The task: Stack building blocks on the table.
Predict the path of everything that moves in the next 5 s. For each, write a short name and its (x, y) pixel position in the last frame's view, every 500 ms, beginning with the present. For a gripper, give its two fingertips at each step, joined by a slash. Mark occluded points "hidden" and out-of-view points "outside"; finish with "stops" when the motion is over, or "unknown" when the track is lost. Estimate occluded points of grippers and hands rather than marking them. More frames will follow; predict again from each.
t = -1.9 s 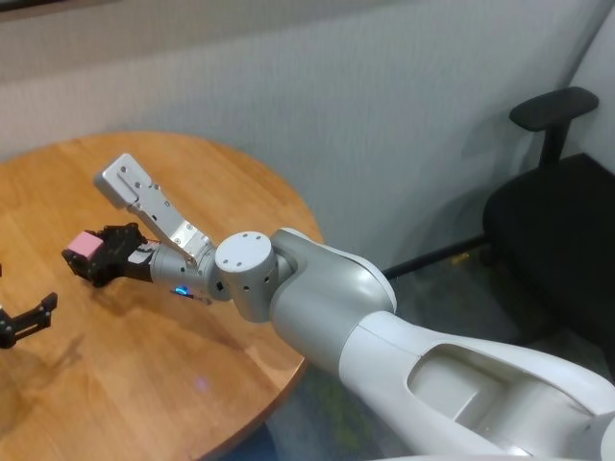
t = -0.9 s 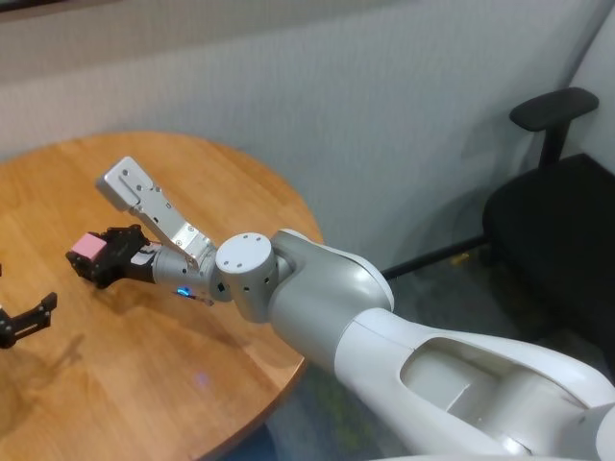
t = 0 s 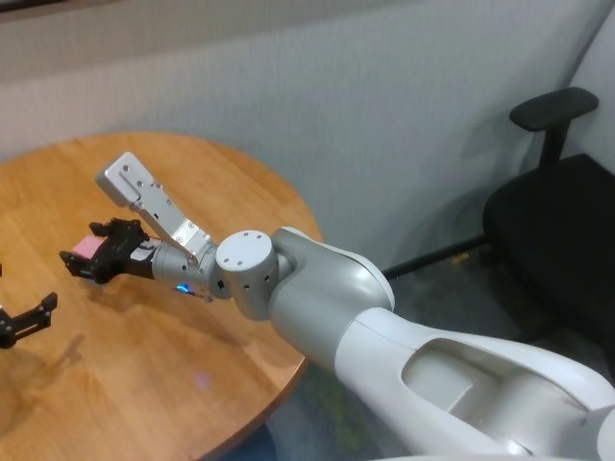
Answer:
left gripper: (53, 298)/(0, 269) (53, 298)/(0, 269) (53, 298)/(0, 269) (31, 303)/(0, 275) (13, 309)/(0, 281) (13, 315)/(0, 286) (13, 321)/(0, 292) (14, 324)/(0, 294) (16, 325)/(0, 294) (19, 321)/(0, 292) (14, 318)/(0, 296)
right gripper: (63, 255)/(93, 227) (97, 228)/(135, 191) (128, 208)/(172, 165) stops

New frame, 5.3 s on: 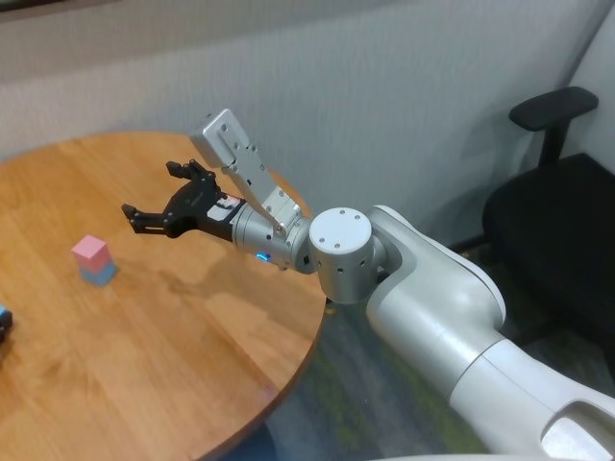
blue cube block: (0, 315) (9, 303) (36, 279) (62, 258) (72, 246) (83, 234) (86, 232) (87, 233) (85, 235) stops
left gripper: (9, 316)/(0, 301) (22, 302)/(5, 286) (54, 279)/(26, 263) (79, 257)/(51, 241) (89, 245)/(62, 230) (99, 233)/(72, 218) (102, 230)/(75, 216) (104, 231)/(77, 217) (101, 233)/(73, 219) (103, 233)/(77, 217) (108, 234)/(67, 209)

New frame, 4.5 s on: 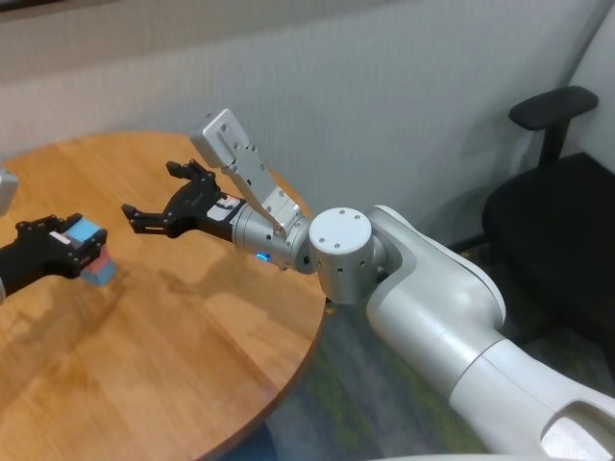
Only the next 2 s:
left gripper: (103, 233)/(77, 217) (108, 234)/(67, 209) (73, 222)/(28, 192) (31, 220)/(0, 191) (22, 224)/(0, 195)

